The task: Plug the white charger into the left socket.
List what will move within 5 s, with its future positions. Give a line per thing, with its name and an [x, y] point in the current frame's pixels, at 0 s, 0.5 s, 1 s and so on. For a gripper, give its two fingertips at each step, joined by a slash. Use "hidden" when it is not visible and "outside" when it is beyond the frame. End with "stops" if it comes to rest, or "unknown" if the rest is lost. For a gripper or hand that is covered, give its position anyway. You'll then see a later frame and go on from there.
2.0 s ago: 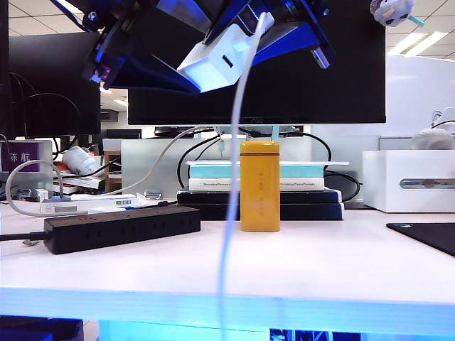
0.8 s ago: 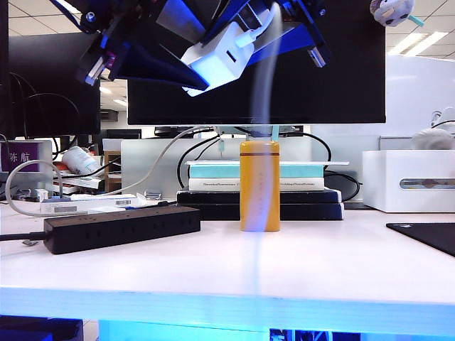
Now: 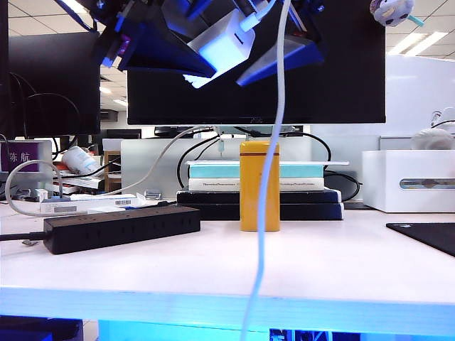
white charger: [217, 50] [192, 62] [190, 58] [190, 60] [170, 95] [169, 114] [164, 137] [174, 146] [173, 138] [176, 126] [183, 117]
robot's left gripper: [223, 35]/[216, 63] [192, 53]/[194, 69] [178, 50]/[189, 54] [184, 65]/[203, 57] [160, 110]/[176, 99] [169, 124]/[178, 112] [162, 146]/[174, 137] [173, 155]/[185, 148] [174, 156]/[188, 147] [179, 126]/[189, 114] [185, 125]/[196, 113]
robot's right gripper: [187, 16]/[240, 83] [221, 11]/[275, 56] [224, 2]/[277, 45] [224, 2]/[277, 45] [223, 1]/[277, 44] [225, 2]/[278, 40] [233, 10]/[286, 43] [230, 7]/[283, 39] [232, 20]/[285, 48] [210, 43]/[258, 63] [169, 75]/[213, 92]

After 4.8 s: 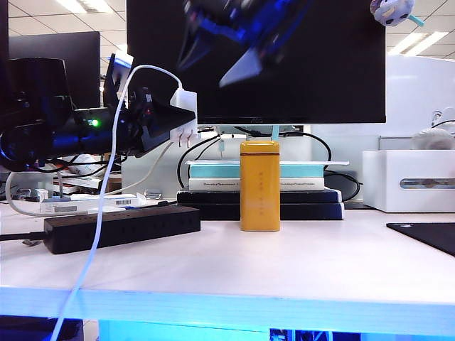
white charger: [183, 117] [183, 117] [182, 117] [184, 116] [185, 117] [185, 119] [186, 119] [187, 122] [185, 129] [176, 150] [168, 168]
robot's left gripper: [185, 125]/[195, 113] [184, 125]/[194, 113] [182, 125]/[193, 114] [189, 123]/[199, 116] [186, 123]/[197, 115] [186, 124]/[197, 115] [186, 126]/[197, 117] [176, 127]/[194, 113] [140, 107]/[154, 93] [120, 79]/[129, 59] [120, 82]/[130, 61]
robot's right gripper: [180, 63]/[224, 81] [156, 77]/[201, 92] [157, 100]/[202, 112] [156, 96]/[202, 109] [161, 105]/[205, 117] [170, 106]/[196, 113] [176, 108]/[193, 113] [176, 110]/[193, 115] [176, 107]/[194, 112] [167, 155]/[185, 158] [155, 158]/[174, 161]

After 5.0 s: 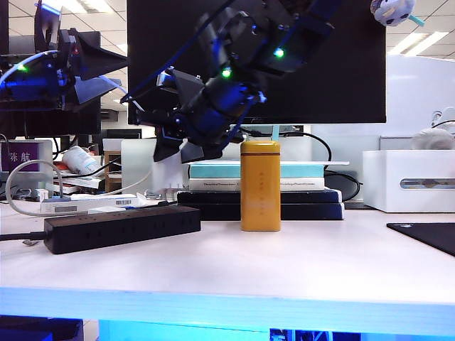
white charger: [168, 168] [168, 173] [169, 177] [171, 179] [171, 180] [172, 182] stops
yellow tea tin: [259, 186] [261, 186] [262, 186] [263, 186] [263, 186] [264, 186] [267, 186] [271, 187] stops
robot's left gripper: [120, 82]/[130, 61] [121, 82]/[130, 62] [121, 83]/[130, 62] [122, 83]/[130, 62] [122, 83]/[130, 62] [122, 83]/[131, 62] [124, 83]/[132, 62] [134, 81]/[141, 59] stops
robot's right gripper: [156, 158]/[174, 161] [157, 168]/[176, 169] [162, 171]/[180, 171] [161, 175]/[180, 174] [163, 177]/[182, 177] [163, 177]/[183, 177] [165, 182]/[185, 182] [158, 213]/[202, 211] [163, 174]/[206, 173] [174, 137]/[177, 137] [168, 161]/[170, 161]

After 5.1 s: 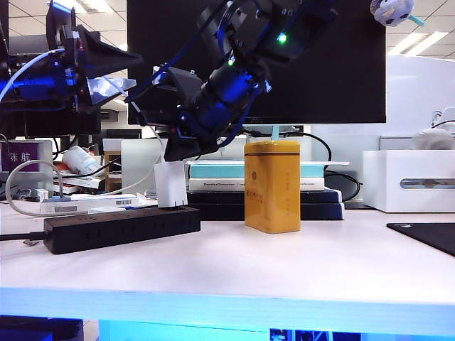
white charger: [171, 185] [171, 185] [174, 185] [173, 185] [172, 186] [172, 186] [173, 187] [173, 188] [166, 188] [159, 188] [159, 188]
yellow tea tin: [272, 187] [272, 187] [272, 187] [272, 187] [272, 187] [272, 187] [272, 187] [274, 187] [281, 187] [286, 187] [286, 187]
black power strip: [122, 228] [122, 228] [122, 228] [122, 228] [122, 228] [122, 228] [122, 228] [122, 228] [115, 229] [107, 231] [107, 231]
robot's left gripper: [135, 82]/[141, 59] [136, 82]/[141, 59] [137, 82]/[142, 60] [137, 82]/[142, 59] [137, 82]/[142, 59] [137, 82]/[142, 59] [138, 83]/[142, 60] [138, 80]/[142, 54] [137, 72]/[141, 46] [125, 138]/[139, 133] [26, 131]/[51, 141]
robot's right gripper: [167, 164]/[169, 164] [169, 170]/[171, 170] [177, 170]/[179, 171] [173, 170]/[176, 170] [171, 174]/[174, 174] [172, 176]/[174, 176] [174, 177]/[177, 177] [167, 172]/[191, 172] [196, 116]/[201, 117] [221, 33]/[223, 34] outside

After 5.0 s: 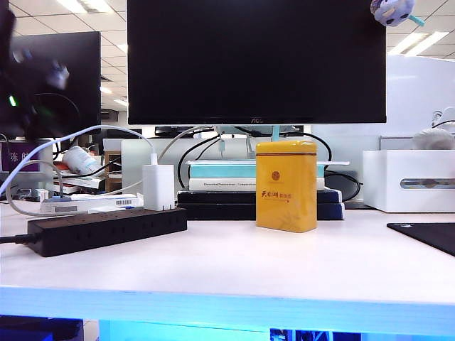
robot's left gripper: [26, 130]/[50, 140] outside outside outside outside outside outside stops
robot's right gripper: outside outside outside [390, 6]/[393, 7] [416, 148]/[419, 148] [442, 219]/[445, 219] [443, 228]/[447, 228] [448, 201]/[452, 201] outside outside outside

